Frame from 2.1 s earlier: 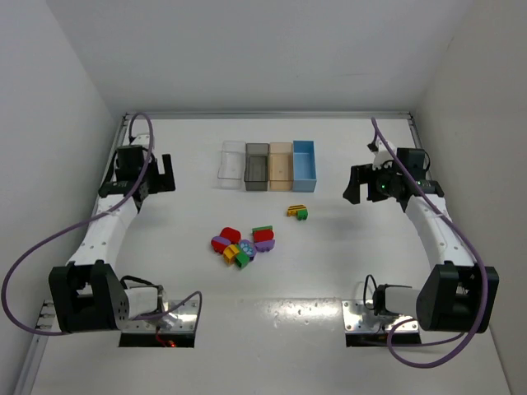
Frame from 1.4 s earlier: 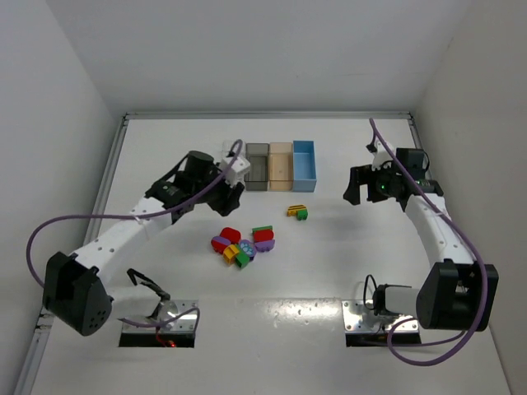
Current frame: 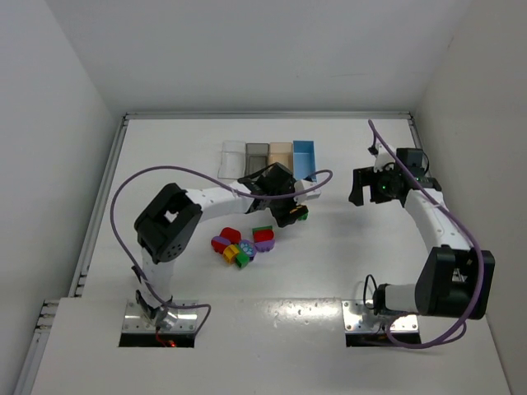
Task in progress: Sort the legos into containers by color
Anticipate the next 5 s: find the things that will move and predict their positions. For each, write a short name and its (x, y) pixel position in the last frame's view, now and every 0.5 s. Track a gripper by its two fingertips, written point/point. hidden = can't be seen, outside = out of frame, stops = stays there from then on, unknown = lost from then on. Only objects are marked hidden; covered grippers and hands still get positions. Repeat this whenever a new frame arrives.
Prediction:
yellow lego with black stripes: (296, 210) (296, 210) hidden hidden (301, 207) (295, 208) (299, 195) (302, 191) (305, 191) (307, 188) (304, 175)
small green lego: (302, 215) (302, 215) hidden (303, 214) (305, 212) (300, 213) (305, 199) (308, 196) (310, 197) (312, 197) (310, 201)
robot's left gripper: (288, 205)/(294, 222) (295, 204)/(300, 220) (293, 207)/(298, 223) (290, 207)/(293, 220) (293, 204)/(295, 212) (288, 212)/(290, 215) (291, 196)/(294, 199) (294, 198)/(297, 201) (298, 198)/(301, 201) (300, 198)/(303, 201) (297, 182)/(300, 185)
robot's right gripper: (350, 198)/(376, 194) (351, 200)/(376, 196) (352, 201)/(377, 197) (352, 198)/(377, 194) (351, 197)/(376, 193) (342, 194)/(366, 194) (322, 204)/(338, 208) (316, 197)/(329, 200) (311, 195)/(321, 197) (313, 197)/(315, 197) (310, 202)/(313, 202)

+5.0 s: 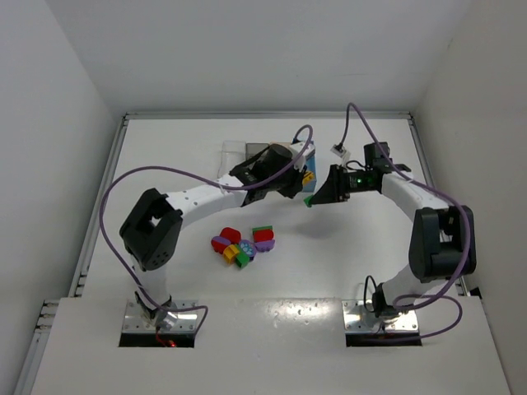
yellow lego with black stripes: (306, 177) (283, 158) (264, 148) (275, 146) (279, 158) (276, 168) stops
small green lego: (310, 201) (310, 189) (307, 156) (304, 175) (306, 178) (306, 178) (306, 178) hidden hidden (306, 178) (306, 178)
robot's left gripper: (297, 184)/(301, 187) (271, 165)/(276, 167) (255, 157)/(259, 158) (267, 154)/(271, 156) (270, 159)/(286, 166) (253, 149)/(271, 155) (200, 172)/(224, 178) (201, 203)/(217, 215) (214, 217)/(225, 236) (224, 236)/(231, 257) (226, 244)/(233, 263)
robot's right gripper: (310, 202)/(313, 202) (314, 194)/(318, 194) (304, 155)/(310, 154) (297, 166)/(311, 162) (304, 154)/(321, 148) (307, 190)/(320, 177) (285, 242)/(287, 217) (268, 241)/(272, 216) (290, 222)/(301, 199) (308, 220)/(323, 199) (315, 220)/(331, 200)

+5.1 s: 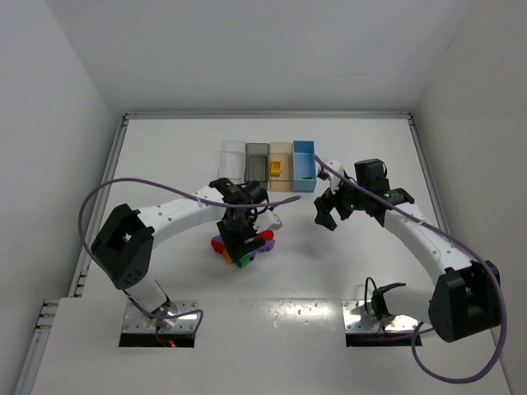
yellow lego brick: (231, 253) (231, 253) (231, 253) (233, 252) (235, 250) (236, 249) hidden hidden hidden hidden (256, 203)
green square lego brick: (241, 260) (241, 260) (241, 260) (244, 258) (246, 255) (254, 239) (263, 220) (269, 215) (274, 214) (282, 205) (299, 187)
flat green lego plate: (243, 253) (243, 253) (243, 253) (245, 252) (248, 250) (256, 234) (266, 214) (271, 210) (276, 209) (283, 199) (300, 180)
purple lego with blue flower: (248, 249) (248, 249) (248, 249) (250, 248) (253, 246) (261, 229) (271, 209) (277, 205) (282, 205) (289, 195) (307, 176)
robot's left gripper: (228, 243)/(236, 261) (231, 244)/(239, 261) (229, 245)/(236, 260) (227, 246)/(233, 258) (228, 250)/(232, 258) (245, 222)/(250, 230) (247, 211)/(253, 220) (254, 206)/(259, 215) (261, 206)/(266, 215) (257, 208)/(262, 217) (244, 204)/(250, 211)
robot's right gripper: (315, 220)/(331, 200) (316, 222)/(331, 202) (316, 221)/(332, 202) (316, 222)/(332, 203) (316, 223)/(332, 204) (302, 214)/(313, 199) (289, 195)/(294, 193) (284, 196)/(288, 195) (279, 197)/(282, 197) (284, 191)/(286, 190) (302, 173)/(305, 172)

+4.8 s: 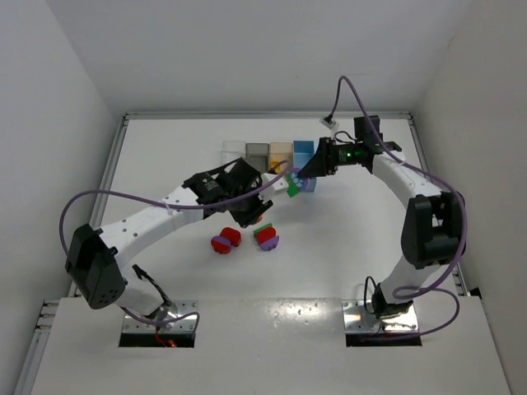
yellow lego brick: (256, 216) (261, 184) (280, 172) stops
green square lego brick: (292, 190) (311, 181) (328, 179) (329, 183) (324, 178) (305, 176) (295, 177) (290, 180) (288, 187) (275, 185) (265, 165)
flat green lego plate: (292, 184) (314, 175) (331, 172) (332, 175) (328, 172) (308, 169) (296, 170) (292, 172) (291, 171) (301, 164) (302, 165)
purple lego with blue flower: (299, 179) (321, 171) (339, 169) (340, 172) (336, 169) (316, 167) (304, 167) (299, 168) (300, 166) (307, 159) (309, 160)
robot's left gripper: (249, 212)/(254, 220) (258, 176)/(265, 182) (275, 167)/(283, 171) (274, 165)/(282, 169) (276, 166)/(289, 173) (282, 178)/(285, 181) (284, 177)/(287, 179) (286, 175)/(289, 177) (288, 181)/(288, 182) (273, 183)/(277, 185) (252, 155)/(259, 157)
robot's right gripper: (298, 175)/(300, 174) (322, 165)/(326, 164) (338, 165)/(343, 164) (339, 169)/(343, 168) (336, 165)/(340, 165) (316, 161)/(317, 162) (302, 162)/(303, 163) (298, 163)/(299, 165) (298, 161)/(299, 163) (308, 154)/(309, 155) (309, 155)/(310, 156)

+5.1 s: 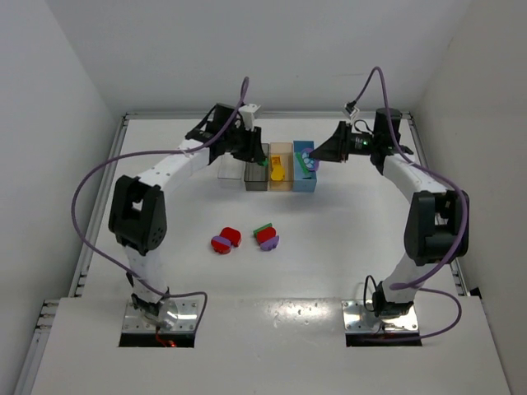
green square lego brick: (264, 163) (293, 171) (300, 176) (300, 176) (300, 176) (300, 176) (300, 176) (300, 176) (300, 176) (300, 176) (307, 176)
flat green lego plate: (302, 165) (315, 166) (319, 167) (319, 166) (315, 166) (312, 170) (311, 171) (296, 169) (272, 167) (287, 162) (297, 166)
purple lego with blue flower: (310, 160) (322, 162) (328, 164) (327, 163) (322, 164) (318, 166) (317, 166) (316, 162) (314, 155) (314, 153) (328, 153)
robot's left gripper: (258, 156)/(265, 158) (298, 156)/(304, 159) (300, 165)/(312, 170) (306, 156)/(309, 158) (312, 166)/(312, 167) (310, 171)/(313, 172) (312, 171)/(313, 172) (306, 179)/(306, 180) (266, 165)/(271, 167) (283, 153)/(290, 156) (294, 158)/(301, 161)
robot's right gripper: (310, 155)/(311, 156) (324, 156)/(325, 157) (328, 158)/(330, 160) (327, 158)/(328, 160) (321, 158)/(322, 160) (316, 160)/(317, 161) (316, 160)/(316, 161) (320, 154)/(321, 156) (315, 147)/(316, 149) (311, 145)/(312, 146) (327, 147)/(328, 149)

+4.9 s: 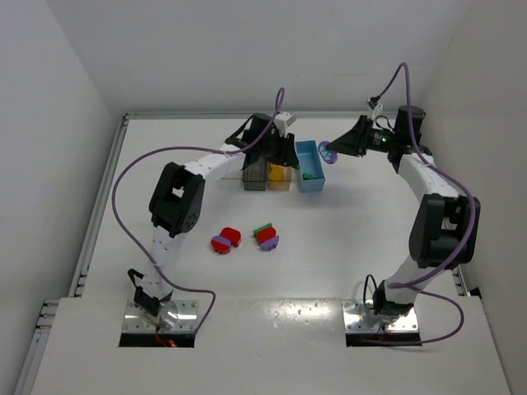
flat green lego plate: (296, 165) (304, 166) (309, 168) stops
purple lego with blue flower: (328, 152) (327, 155) (325, 156) (319, 153) (277, 162) (263, 166) (260, 165) stops
robot's left gripper: (292, 160)/(298, 162) (301, 160)/(307, 162) (303, 160)/(319, 167) (271, 128)/(289, 130) (186, 116)/(210, 112) (189, 156)/(210, 156) (190, 179)/(209, 190) (213, 214)/(221, 237) (231, 226)/(235, 250) (267, 226)/(274, 252) (266, 225)/(277, 249)
robot's right gripper: (326, 146)/(328, 148) (326, 149)/(328, 151) (326, 151)/(327, 153) (322, 148)/(324, 150) (267, 159)/(271, 158) (256, 164)/(261, 161) (250, 170)/(265, 161) (290, 158)/(309, 147) (309, 173)/(327, 163) (323, 172)/(343, 164) (331, 174)/(351, 167)

